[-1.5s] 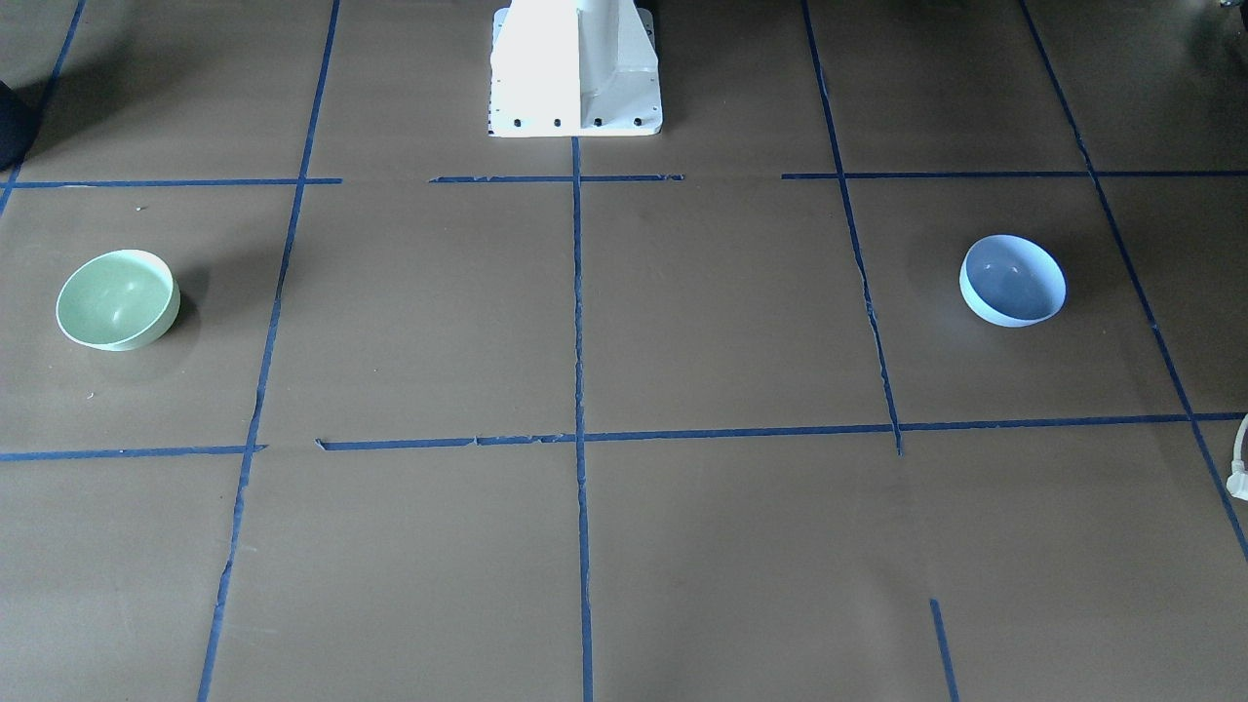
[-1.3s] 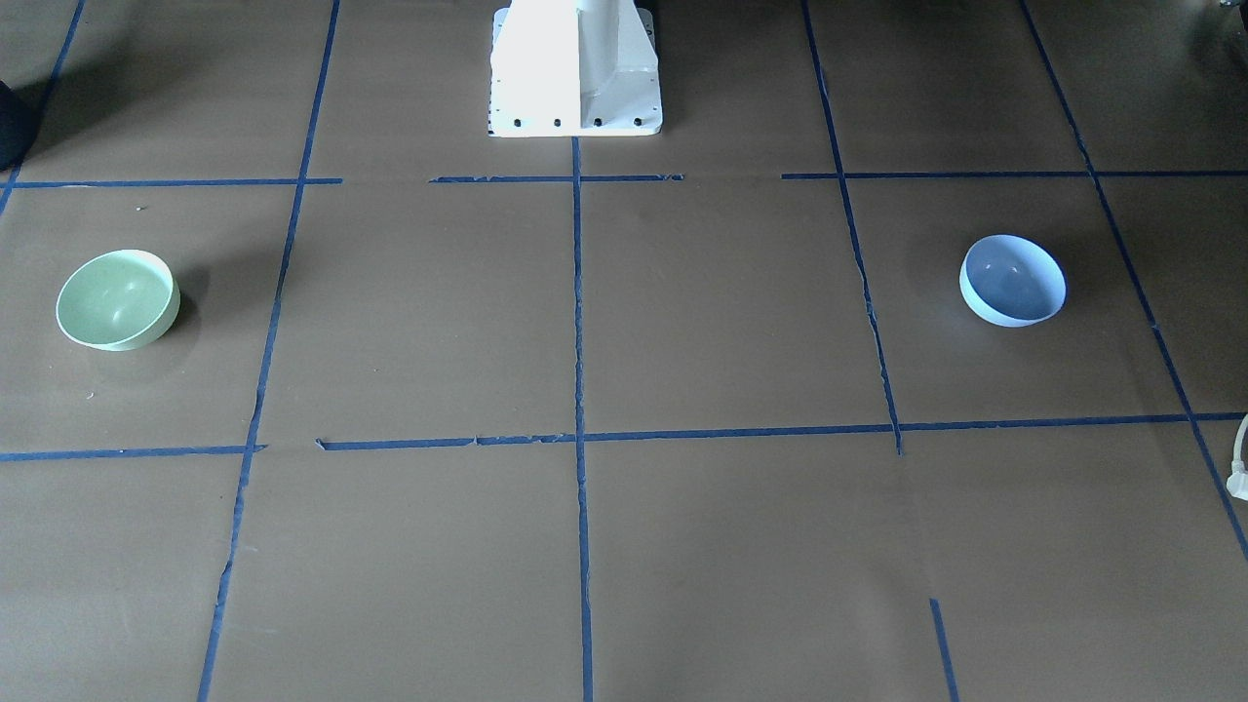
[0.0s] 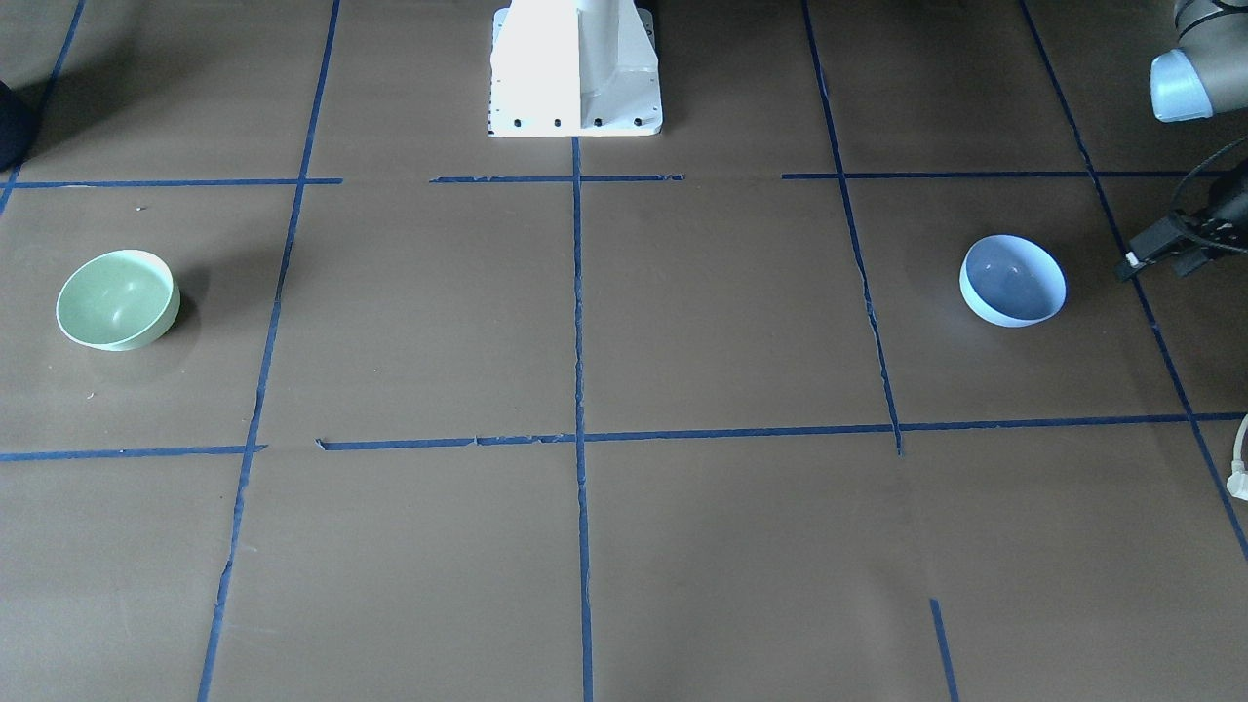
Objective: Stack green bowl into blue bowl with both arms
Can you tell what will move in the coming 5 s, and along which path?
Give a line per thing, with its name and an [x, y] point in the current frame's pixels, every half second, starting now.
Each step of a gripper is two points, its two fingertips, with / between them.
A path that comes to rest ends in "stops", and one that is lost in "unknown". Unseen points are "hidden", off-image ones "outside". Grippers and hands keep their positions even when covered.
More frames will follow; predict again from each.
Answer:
blue bowl: [1012, 281] [1004, 276] [996, 271] [987, 266] [837, 274] [674, 283] [611, 295] [598, 307] [587, 318] stops
robot's left gripper: [1158, 267]/[1105, 271] [1079, 277]/[1027, 282] [1047, 278]/[1015, 281] [1015, 261]/[1013, 261] [925, 252]/[922, 252] [694, 249]/[691, 249] [629, 289]/[626, 290] [649, 278]/[609, 287] [751, 208]/[682, 220] [859, 169]/[784, 172] [885, 151]/[809, 150]
robot's right gripper: outside outside outside outside outside outside outside outside outside [42, 303]/outside [112, 301]/[53, 300]

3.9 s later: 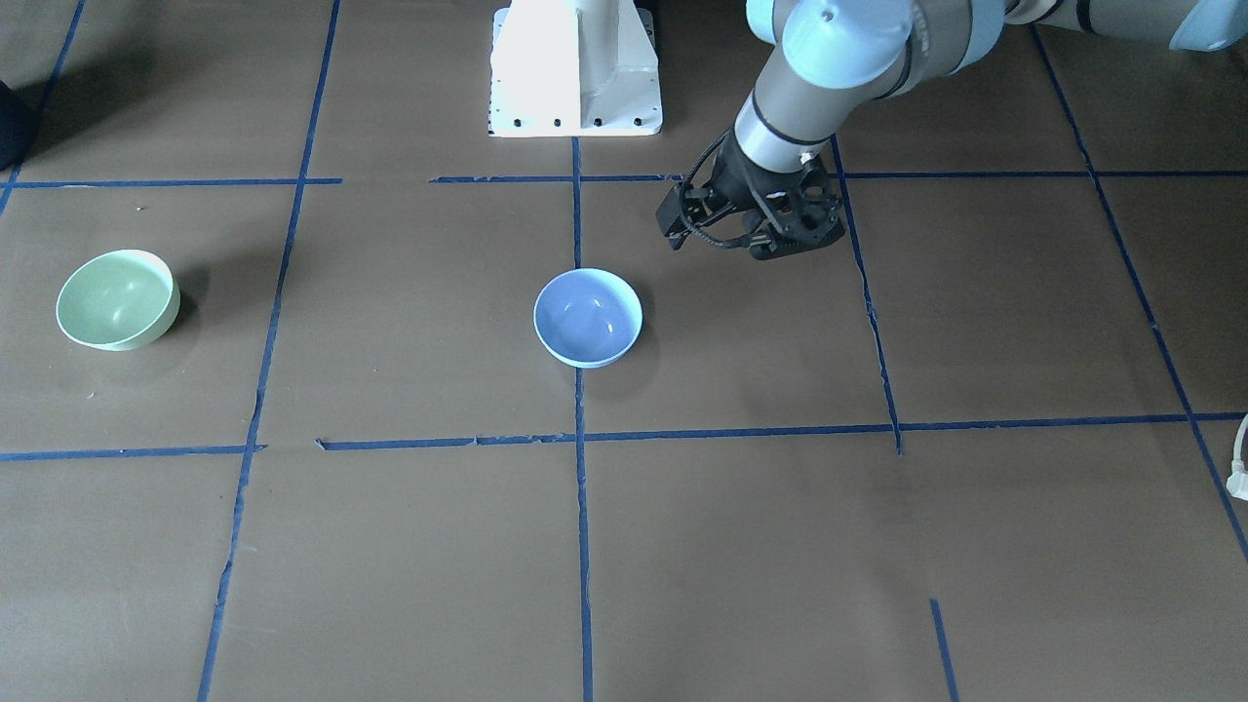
green bowl: [117, 300] [117, 300] [117, 300] [126, 297] [138, 292] [150, 287] [315, 279] [487, 270] [585, 272] [586, 289] [587, 306]
robot's left gripper: [733, 220]/[665, 234] [848, 172]/[773, 176] [884, 153]/[808, 153] [888, 148]/[812, 147] [892, 154]/[815, 155] [915, 165]/[839, 171] [992, 176]/[915, 189] [1080, 187]/[999, 197] [1105, 192]/[1023, 202] stops
robot's right gripper: outside [26, 303]/outside [107, 301]/[48, 301] [114, 304]/[63, 301] [99, 302]/[93, 302] [118, 297]/[115, 298] [275, 317]/[272, 318] [493, 297]/[490, 298] [549, 279]/[546, 280] [545, 290]/[542, 291] [563, 290]/[527, 297]

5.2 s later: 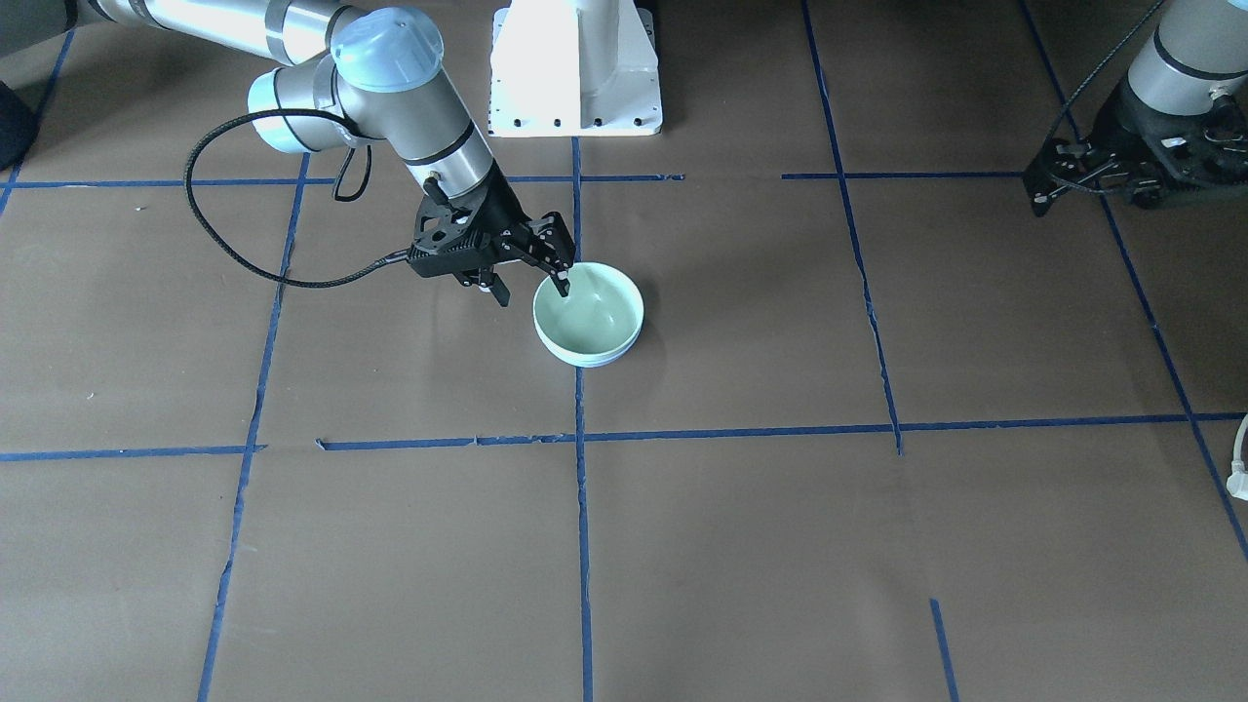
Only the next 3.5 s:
robot's left gripper: [1110, 197]/[1028, 206] [1164, 202]/[1079, 207] outside/[1219, 213] outside outside outside stops
robot's right gripper: [563, 291]/[507, 300] [453, 319]/[378, 327] [189, 327]/[99, 346] outside outside outside outside outside

